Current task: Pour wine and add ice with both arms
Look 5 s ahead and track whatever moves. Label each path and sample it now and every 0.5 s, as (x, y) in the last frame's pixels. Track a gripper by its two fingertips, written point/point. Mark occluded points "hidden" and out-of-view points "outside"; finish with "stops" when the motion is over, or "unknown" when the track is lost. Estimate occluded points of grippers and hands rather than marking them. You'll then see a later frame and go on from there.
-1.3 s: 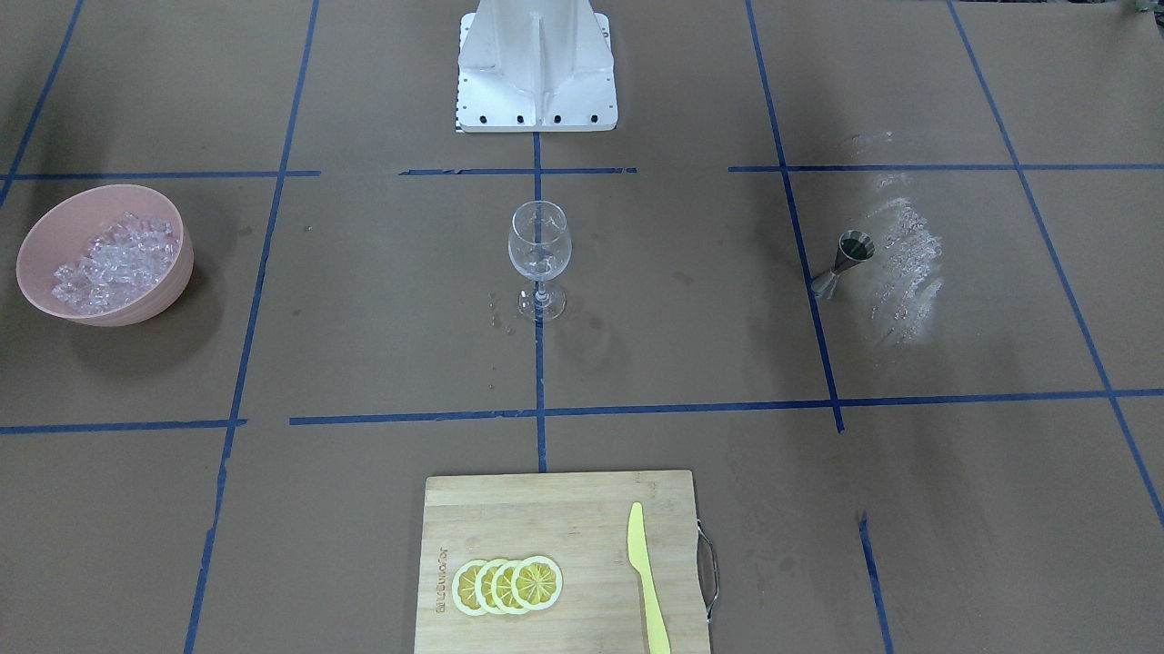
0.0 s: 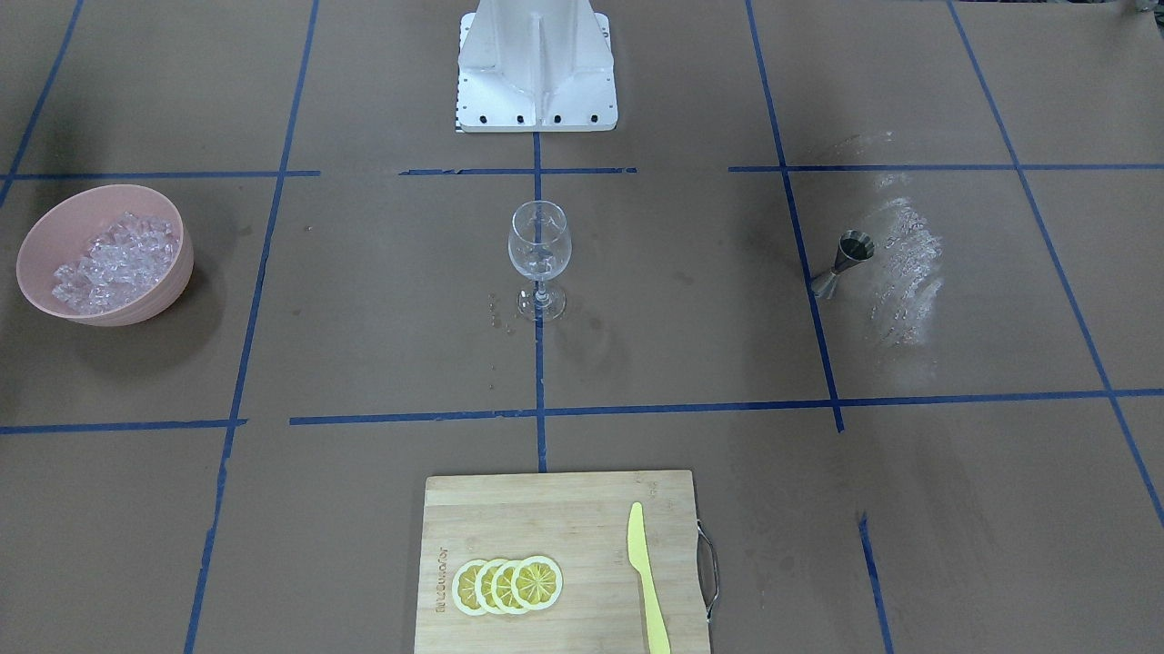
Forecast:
robot's left gripper: outside outside outside (1080, 277)/(995, 243) (962, 272)/(888, 253) (912, 255)/(843, 246) (892, 254)/(827, 248) (874, 263)/(816, 259) (852, 275)/(819, 273) (854, 276)/(829, 274) (856, 277)/(831, 275)

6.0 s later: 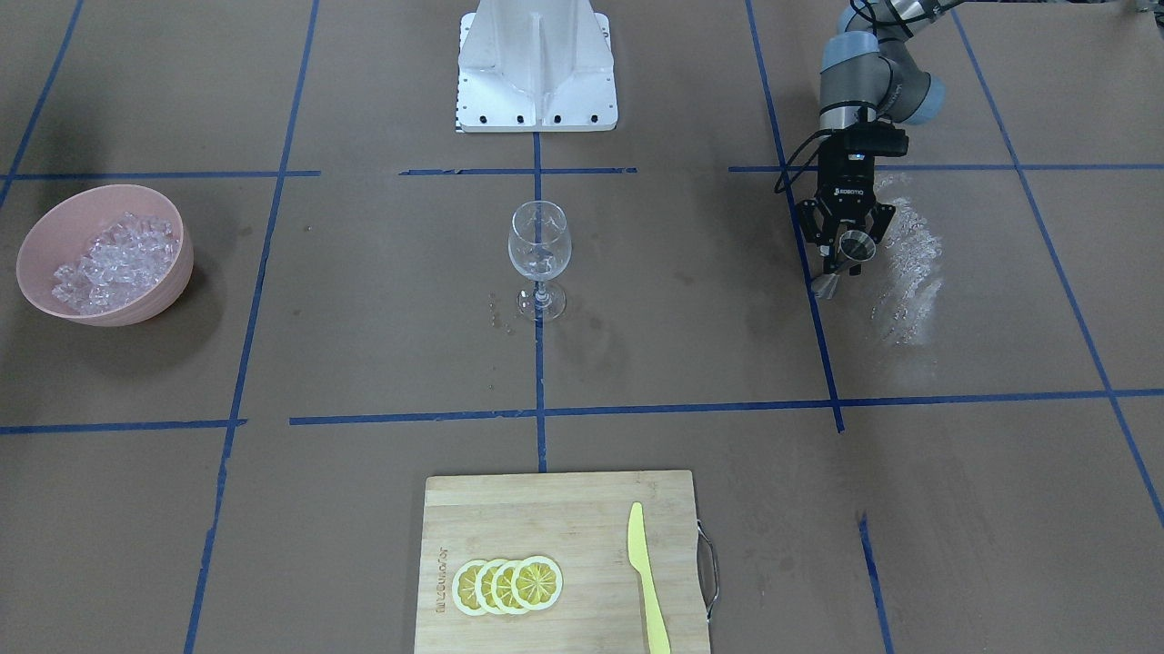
steel jigger: (842, 265) (842, 265) (840, 265) (838, 263) (805, 253) (744, 237) (690, 226) (658, 227) (625, 228) (606, 229) (609, 229)
robot's left gripper: (854, 276)/(830, 275) (853, 276)/(829, 275) (847, 276)/(826, 275) (842, 276)/(828, 275) (835, 268)/(821, 267) (770, 251)/(755, 249) (688, 242)/(673, 238) (625, 239)/(610, 236) (613, 239)/(601, 238) (616, 241)/(607, 242) (617, 238)/(611, 240)

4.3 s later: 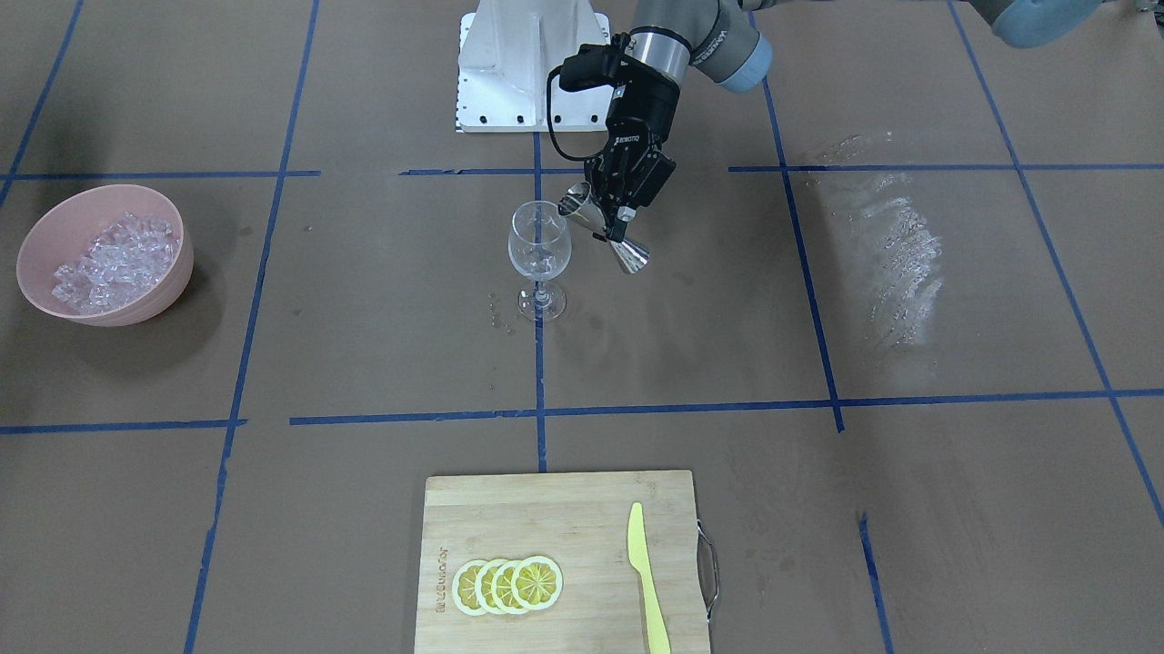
steel jigger: (606, 229) (608, 229) (608, 228) (605, 223) (602, 219) (600, 215) (600, 212) (648, 223) (719, 241) (789, 258) (841, 276)
robot's left gripper: (614, 241)/(603, 241) (618, 239)/(611, 242) (616, 236)/(611, 239) (609, 230)/(607, 235) (604, 225)/(604, 230) (605, 220)/(604, 227) (612, 214)/(606, 220) (612, 234)/(599, 234) (690, 265)/(674, 261) (782, 275)/(766, 272) (857, 294)/(843, 293)

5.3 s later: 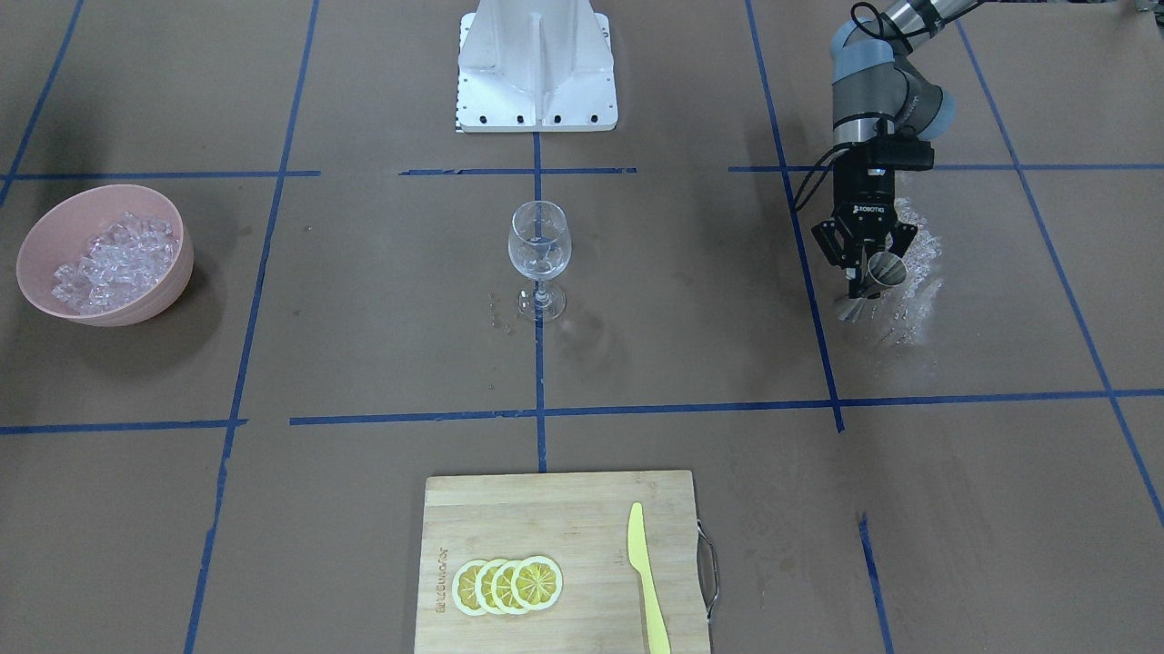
steel jigger: (871, 287) (866, 288) (859, 282) (851, 277) stops
robot's left gripper: (871, 300)/(857, 299) (866, 298)/(852, 297) (852, 292)/(838, 291) (850, 290)/(832, 289) (884, 277)/(824, 272) (899, 263)/(836, 257) (910, 275)/(841, 264) (1012, 320)/(931, 299) outside/(1149, 294) outside outside

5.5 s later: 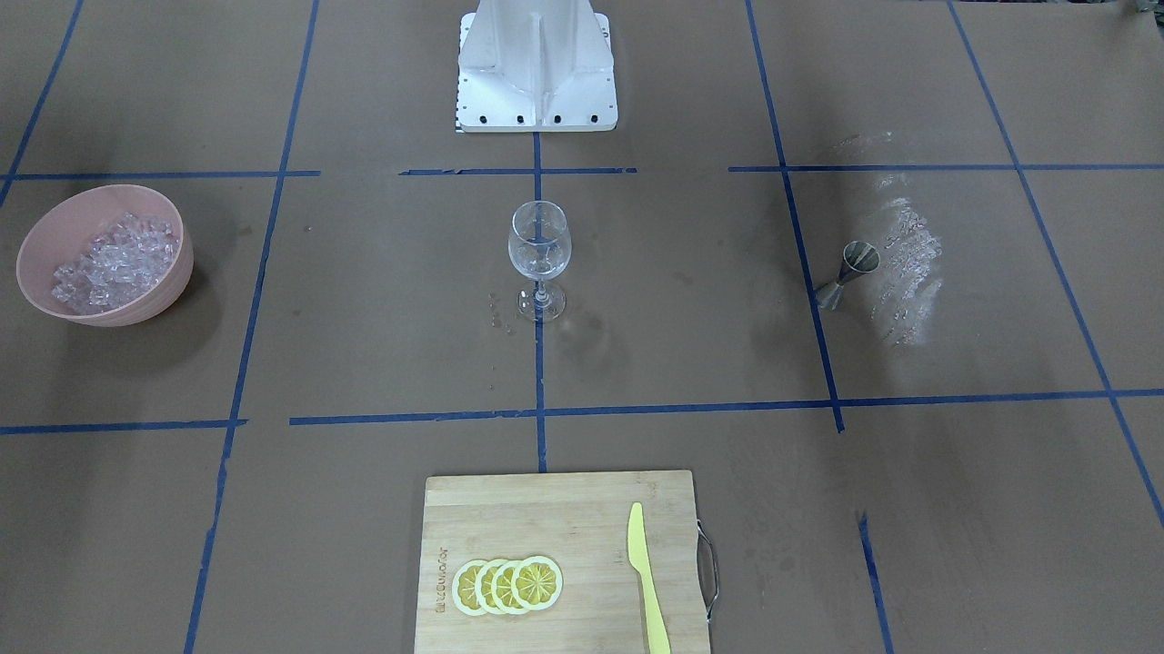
clear ice cube: (118, 245) (118, 245) (118, 245) (118, 245) (118, 245) (132, 244) (244, 233) (357, 221) (455, 211) (507, 205) (533, 215)
robot's right gripper: outside (100, 245)/(26, 256) (129, 257)/(60, 264) (132, 257)/(71, 263) (132, 258)/(94, 263) (134, 245)/(114, 250) (201, 243)/(180, 250) (336, 232)/(314, 238) (488, 217)/(465, 221) (545, 209)/(522, 211) (545, 210)/(522, 212)

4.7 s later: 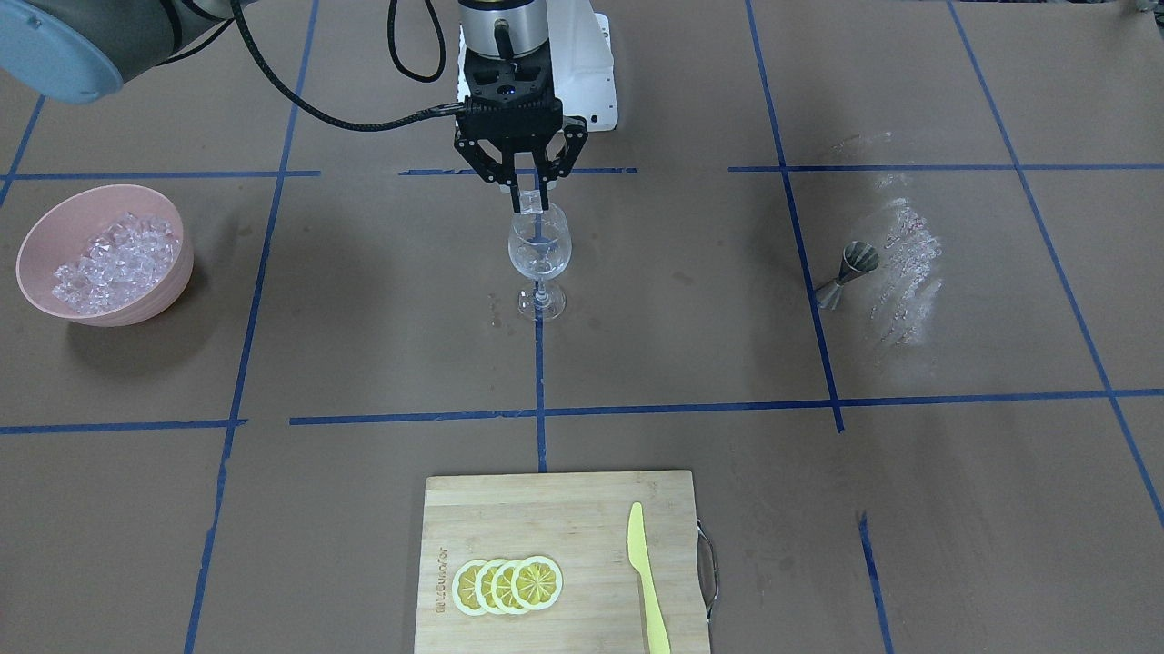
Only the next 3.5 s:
clear ice cube: (531, 202) (535, 226) (539, 251) stops
robot's right gripper: (545, 209)/(522, 211) (555, 207)/(518, 210) (575, 188)/(498, 196) (474, 213)/(392, 223) (214, 260)/(123, 279) outside outside outside

